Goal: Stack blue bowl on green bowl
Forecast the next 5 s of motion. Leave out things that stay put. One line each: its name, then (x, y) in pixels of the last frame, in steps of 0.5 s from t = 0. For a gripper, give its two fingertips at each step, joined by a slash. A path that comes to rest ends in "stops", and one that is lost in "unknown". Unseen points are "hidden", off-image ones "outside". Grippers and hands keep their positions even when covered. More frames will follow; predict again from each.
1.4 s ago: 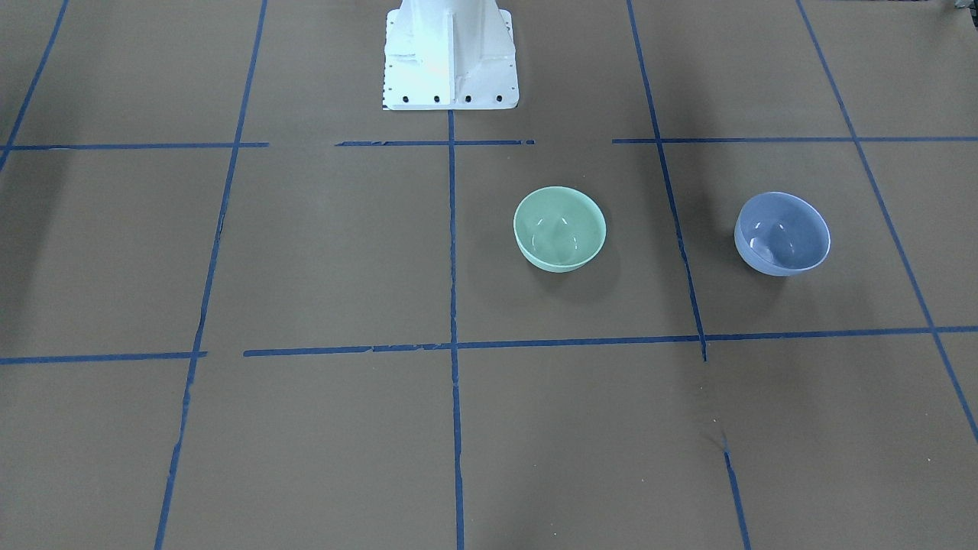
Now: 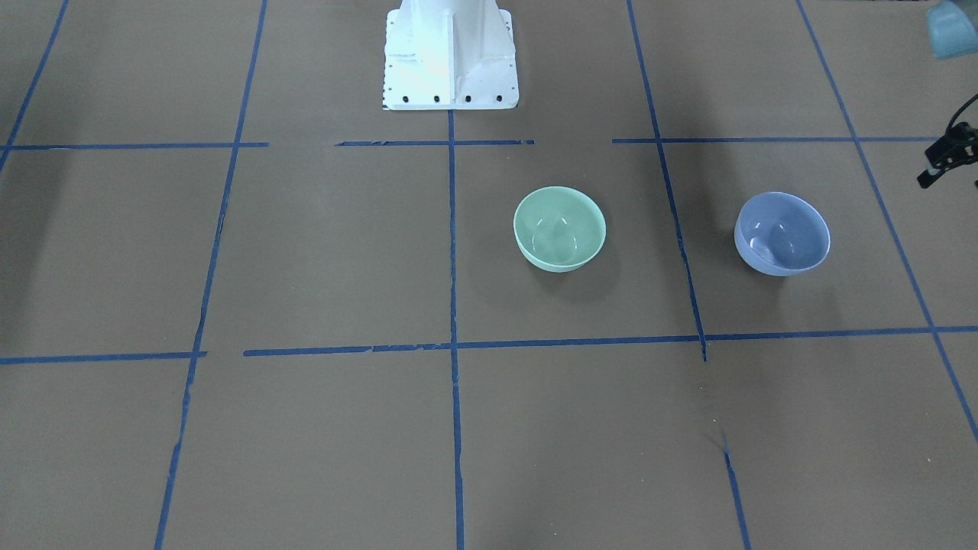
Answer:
blue bowl: (782, 234) (782, 234) (782, 233) (755, 223) (729, 213) (676, 212) (616, 214) (571, 216) (568, 217) stops
black robot gripper: (923, 183)/(976, 186) (869, 206)/(907, 207) (815, 227)/(840, 227) (792, 216)/(808, 216) (768, 206)/(777, 204) (714, 201)/(722, 200) (653, 199)/(660, 197) (607, 197)/(618, 195) (608, 198)/(634, 192) (609, 198)/(650, 189) (625, 199)/(679, 188)

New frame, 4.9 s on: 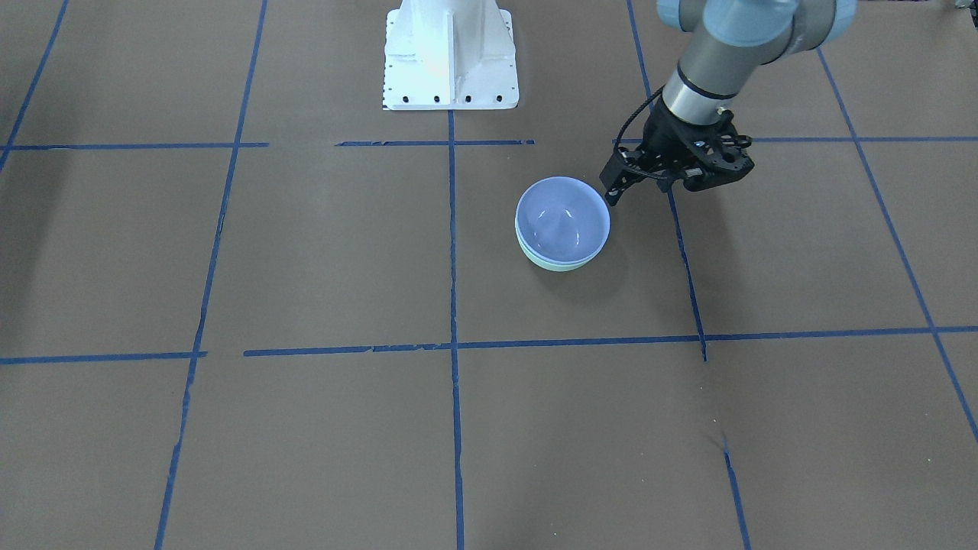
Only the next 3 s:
black robot gripper: (610, 199)/(663, 186) (706, 204)/(765, 199) outside outside outside outside outside

